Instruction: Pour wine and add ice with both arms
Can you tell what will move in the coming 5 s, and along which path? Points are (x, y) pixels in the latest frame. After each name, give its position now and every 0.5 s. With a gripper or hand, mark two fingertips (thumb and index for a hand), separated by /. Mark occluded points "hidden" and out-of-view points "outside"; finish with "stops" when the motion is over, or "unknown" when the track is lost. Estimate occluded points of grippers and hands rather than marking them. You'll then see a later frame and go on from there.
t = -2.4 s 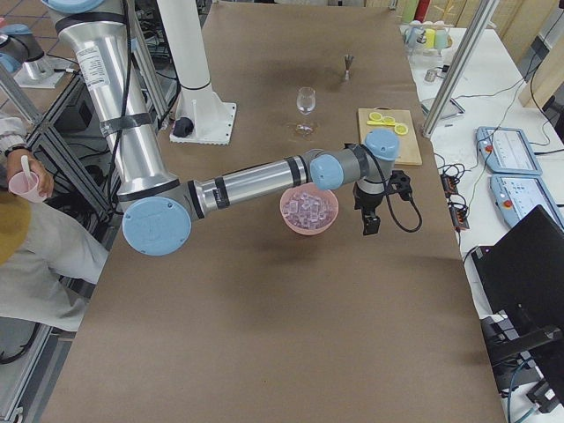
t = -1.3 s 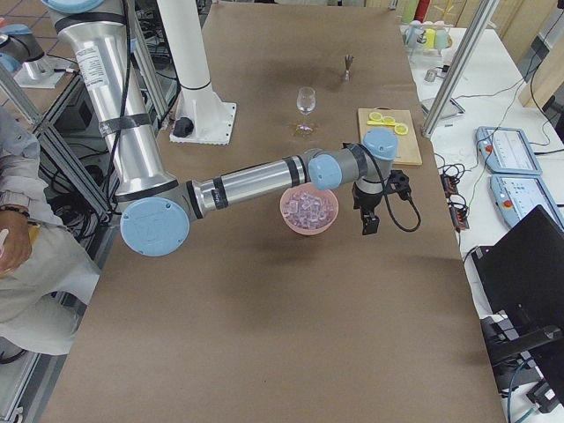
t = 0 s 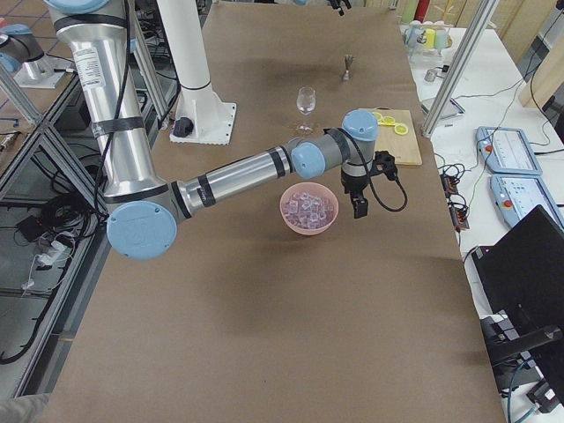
robot's left gripper: (347, 9)/(340, 16) (347, 23)/(340, 30) (341, 35)/(333, 42) (338, 54)/(331, 61) (343, 59)/(336, 67) (348, 58)/(342, 66) (349, 59)/(343, 68) (350, 61)/(344, 70) (349, 63)/(343, 72) (349, 65)/(344, 74) (350, 68)/(346, 74)

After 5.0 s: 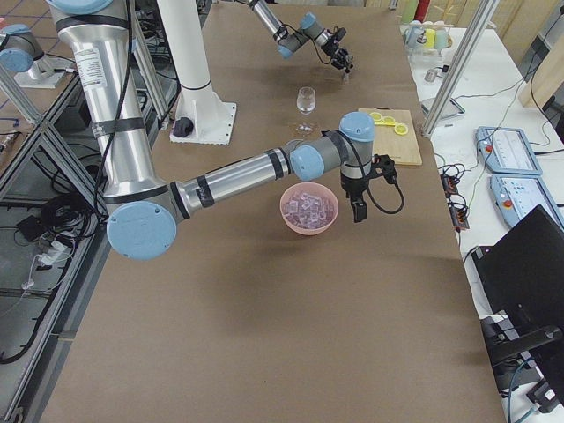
steel jigger: (348, 67) (349, 64) (348, 62) (344, 62) (340, 61) (335, 56) (333, 56) (324, 62) (315, 69) (314, 72) (317, 74)
robot's left gripper: (350, 68)/(346, 74) (349, 71)/(347, 73) (350, 64)/(349, 65) (349, 60)/(346, 62) (342, 70)/(338, 72) (338, 63)/(334, 65) (336, 61)/(332, 63) (329, 69)/(326, 72) (316, 79)/(312, 82) (318, 80)/(315, 83) (323, 78)/(320, 82)
robot's right gripper: (350, 198)/(358, 221) (350, 199)/(358, 221) (352, 198)/(360, 220) (355, 194)/(363, 217) (351, 199)/(357, 221) (351, 199)/(355, 222) (349, 191)/(351, 215) stops

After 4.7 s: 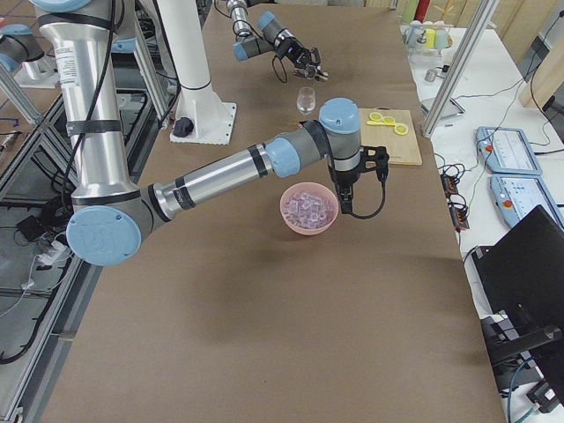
steel jigger: (316, 73) (318, 74) (321, 75) (322, 76) (324, 75) (324, 74) (324, 73) (330, 67) (341, 58) (351, 48) (357, 44)
robot's left gripper: (321, 78)/(318, 82) (324, 79)/(321, 83) (326, 79)/(323, 83) (326, 80)/(323, 83) (328, 77)/(325, 81) (329, 76)/(327, 79) (329, 75)/(328, 78) (327, 70)/(325, 74) (331, 63)/(328, 68) (353, 49)/(351, 53) (359, 48)/(359, 51)
robot's right gripper: (347, 187)/(348, 212) (347, 187)/(348, 212) (347, 185)/(348, 210) (347, 183)/(347, 209) (347, 182)/(347, 207) (346, 181)/(347, 206) (346, 179)/(346, 204) (345, 177)/(346, 203) (345, 175)/(345, 201) (344, 173)/(345, 199) (338, 165)/(340, 190)

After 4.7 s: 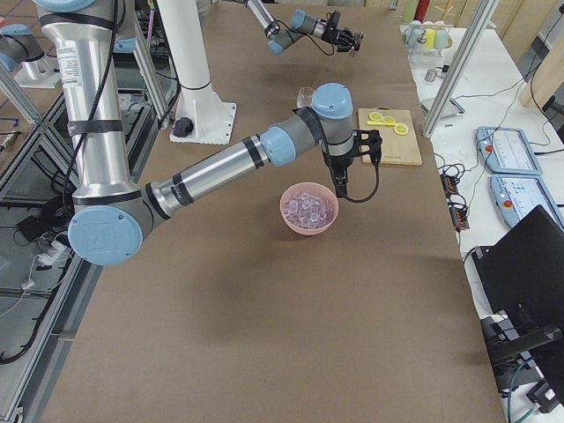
robot's left gripper: (357, 47)/(356, 51) (359, 51)/(359, 53) (361, 48)/(361, 50) (359, 48)/(359, 50) (356, 52)/(357, 54) (355, 51)/(356, 56) (351, 49)/(352, 57) (342, 43)/(342, 51) (331, 45)/(330, 52) (334, 26)/(333, 31) (337, 15)/(334, 21)
robot's right gripper: (342, 170)/(343, 196) (336, 162)/(339, 187) (333, 159)/(337, 183) (332, 159)/(336, 183) (332, 158)/(336, 182) (331, 157)/(336, 181) (332, 157)/(336, 181) (332, 155)/(336, 180) (332, 156)/(336, 180) (330, 162)/(333, 186) (312, 173)/(313, 194)

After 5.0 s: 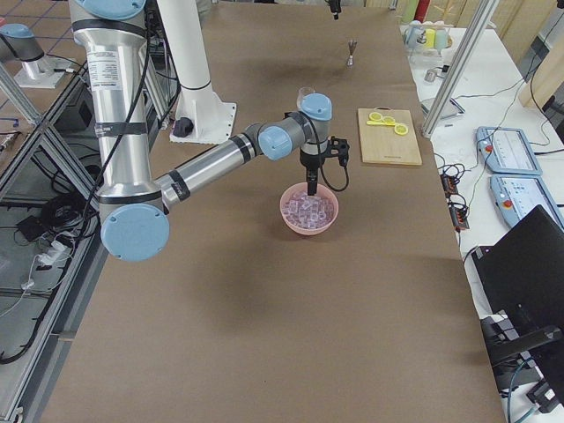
clear ice cube: (307, 209) (307, 209) (307, 209) (307, 209) (307, 195) (307, 158) (307, 122) (306, 95) (306, 92) (306, 99) (306, 106)
robot's left gripper: (337, 15)/(334, 21) (339, 13)/(337, 19) (341, 12)/(339, 19) (342, 10)/(340, 16) (342, 9)/(340, 16) (342, 9)/(339, 16) (341, 9)/(339, 16) (341, 8)/(339, 15) (342, 5)/(340, 12) stops
robot's right gripper: (311, 174)/(312, 194) (302, 191)/(303, 208) (305, 197)/(306, 210) (305, 200)/(306, 210) (306, 201)/(306, 208) (320, 162)/(320, 169) (316, 107)/(315, 113) (307, 88)/(306, 94) (307, 85)/(306, 91) (312, 82)/(309, 94) (326, 105)/(326, 123)

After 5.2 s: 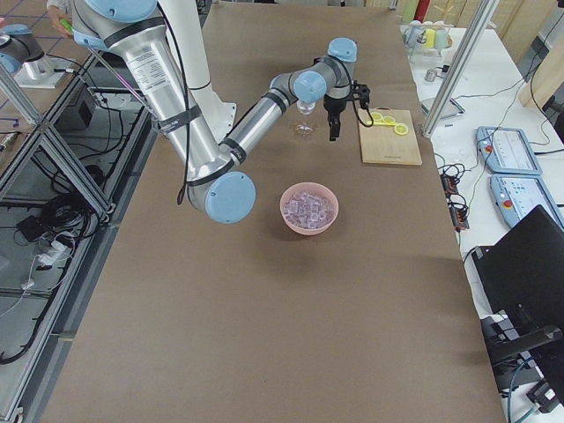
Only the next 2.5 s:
hand on the left: (69, 21)/(69, 36) (57, 22)/(55, 35) (45, 23)/(41, 33) (41, 20)/(38, 30) outside outside
robot's right gripper: (330, 122)/(332, 140) (335, 175)/(344, 195) (335, 212)/(343, 236) (333, 234)/(338, 260) (335, 238)/(341, 264) (336, 238)/(342, 263)

